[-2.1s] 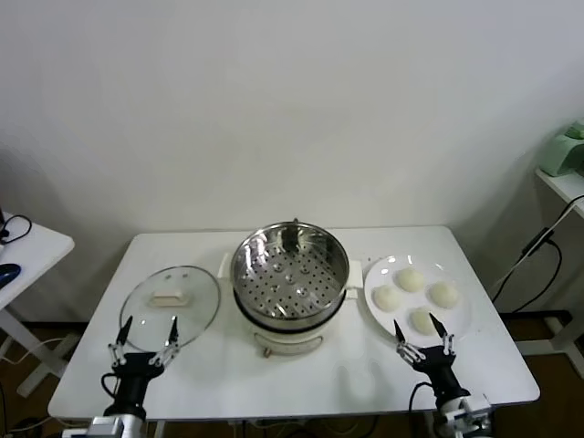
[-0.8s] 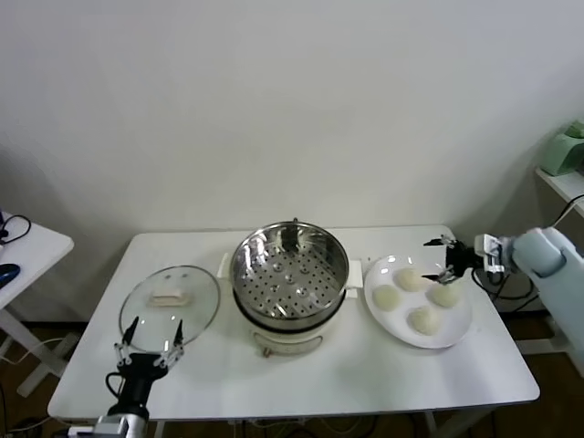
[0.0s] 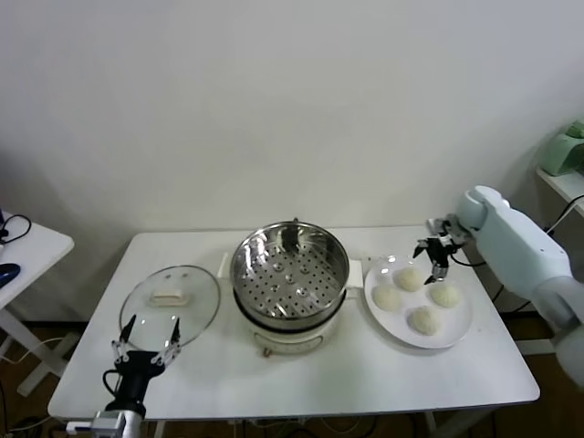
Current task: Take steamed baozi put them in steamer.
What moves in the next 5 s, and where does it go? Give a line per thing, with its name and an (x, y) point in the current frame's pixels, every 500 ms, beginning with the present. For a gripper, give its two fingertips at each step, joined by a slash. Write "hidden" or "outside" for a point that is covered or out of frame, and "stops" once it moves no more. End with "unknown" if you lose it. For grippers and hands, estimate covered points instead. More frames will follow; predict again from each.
white baozi: (410, 279) (409, 279) (408, 279) (406, 272) (402, 252) (377, 234) (321, 215) (289, 238) (289, 247) (289, 255) (289, 254)
robot's right gripper: (412, 261)/(423, 288) (407, 265)/(417, 292) (404, 267)/(413, 292) (404, 269)/(412, 291) (400, 254)/(410, 276) (369, 209)/(386, 229) (301, 215)/(327, 227) (276, 240)/(302, 245) (276, 256)/(302, 260) (274, 255)/(306, 259) (290, 233)/(323, 244)

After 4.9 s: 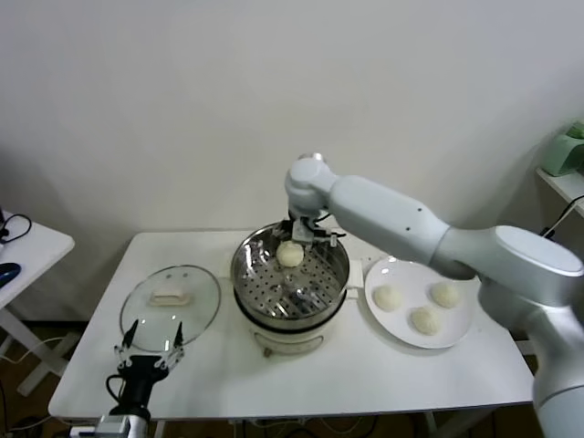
white baozi: (386, 297) (386, 297) (386, 297) (386, 297) (386, 297) (386, 297) (386, 289) (378, 246) (329, 210) (276, 235) (266, 256)
robot's right gripper: (282, 241)/(315, 248) (344, 221)/(366, 247) (381, 256)/(394, 285) (390, 281)/(400, 310) (384, 284)/(392, 312) (381, 287)/(388, 312) (383, 285)/(389, 307) (378, 242)/(382, 265) (327, 194)/(329, 218) (268, 230)/(271, 254) (259, 258)/(263, 282)

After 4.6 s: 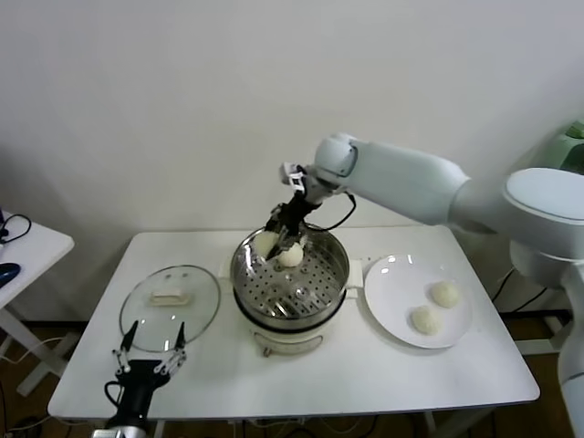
white baozi: (266, 244) (266, 259) (266, 273) (266, 278) (265, 281) stops
robot's left gripper: (135, 324)/(179, 324) (133, 328)/(177, 328) (133, 328)/(178, 327) (133, 328)/(178, 327) (133, 328)/(177, 327) (132, 325)/(177, 324) (131, 318)/(175, 317) (127, 320)/(172, 319) (126, 327)/(171, 324) (127, 328)/(171, 324) (124, 324)/(168, 319)
robot's right gripper: (262, 238)/(266, 262) (259, 262)/(264, 285) (262, 269)/(267, 292) (261, 273)/(267, 297) (262, 267)/(270, 296) (292, 243)/(305, 273) (371, 246)/(387, 278) (413, 288)/(428, 321) (423, 301)/(436, 333) (417, 305)/(429, 336) (418, 309)/(429, 335)

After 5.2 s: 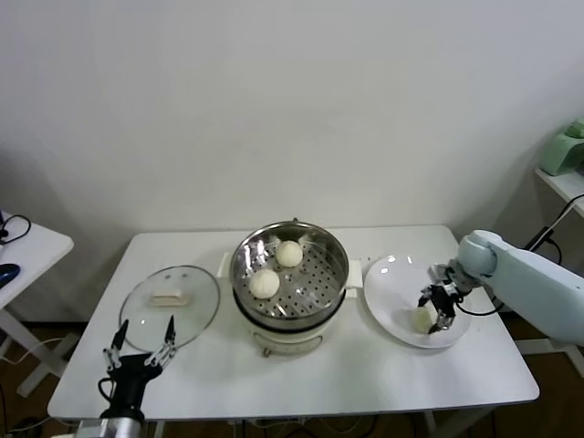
white baozi: (423, 319) (418, 299) (394, 258) (351, 229) (308, 260) (297, 284) (301, 300) stops
robot's left gripper: (125, 324)/(169, 319) (126, 325)/(170, 320) (131, 325)/(174, 322) (133, 327)/(177, 324) (135, 326)/(178, 324) (140, 330)/(183, 328) (145, 332)/(187, 331) (148, 330)/(189, 329) (149, 329)/(191, 328) (149, 330)/(190, 329) (146, 321)/(188, 321)
robot's right gripper: (417, 311)/(427, 335) (414, 303)/(424, 325) (391, 241)/(406, 262) (338, 229)/(363, 240) (294, 264)/(322, 263) (277, 290)/(304, 282) (289, 307)/(315, 298) (291, 314)/(317, 304) (287, 316)/(318, 306) (286, 306)/(322, 296) (310, 247)/(348, 251)

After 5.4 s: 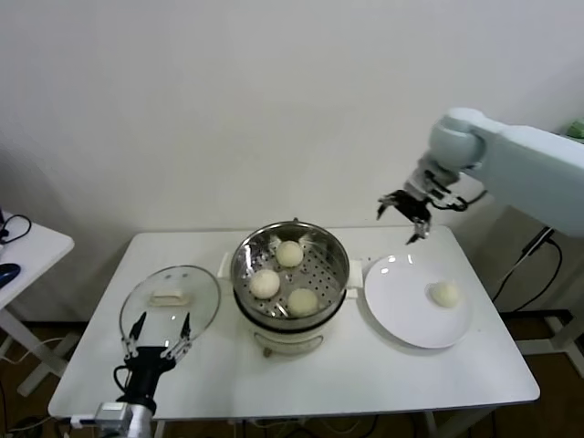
white baozi: (444, 294) (444, 294) (444, 294) (444, 294) (444, 293) (444, 289) (444, 286) (412, 248) (361, 220) (329, 237) (322, 261)
robot's left gripper: (143, 316)/(185, 316) (143, 318)/(185, 318) (144, 323)/(186, 323) (145, 324)/(186, 324) (145, 323)/(187, 324) (147, 322)/(188, 323) (147, 323)/(188, 323) (153, 317)/(195, 318) (169, 307)/(210, 310) (179, 301)/(220, 304) (183, 304)/(223, 308)
robot's right gripper: (377, 222)/(405, 248) (443, 255)/(459, 286) (460, 272)/(473, 302) (445, 276)/(456, 305) (440, 282)/(451, 310) (439, 284)/(448, 309) (441, 280)/(448, 303) (412, 241)/(416, 263) (356, 205)/(359, 228) (322, 231)/(326, 254) (321, 255)/(325, 276)

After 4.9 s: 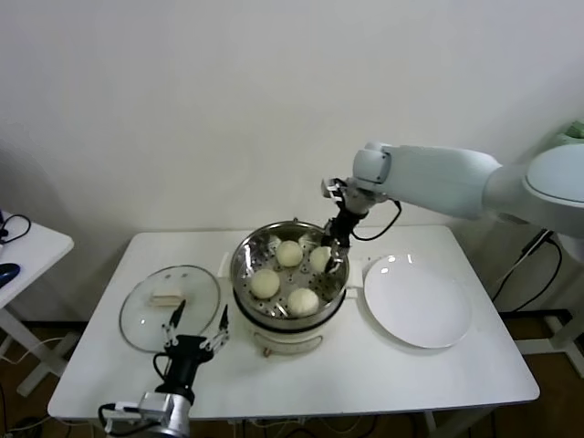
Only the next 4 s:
white baozi: (322, 259) (323, 268) (324, 272) stops
robot's left gripper: (182, 304)/(222, 307) (188, 304)/(228, 307) (193, 304)/(233, 309) (192, 303)/(232, 307) (177, 299)/(217, 303) (159, 296)/(201, 299) (152, 292)/(195, 294) (149, 293)/(193, 296) (149, 296)/(192, 298)
robot's right gripper: (320, 252)/(324, 274) (320, 263)/(325, 285) (322, 262)/(328, 289) (315, 253)/(322, 281) (315, 216)/(318, 247) (350, 196)/(343, 229) (383, 186)/(363, 215) (410, 208)/(378, 225) (432, 269)/(397, 275)

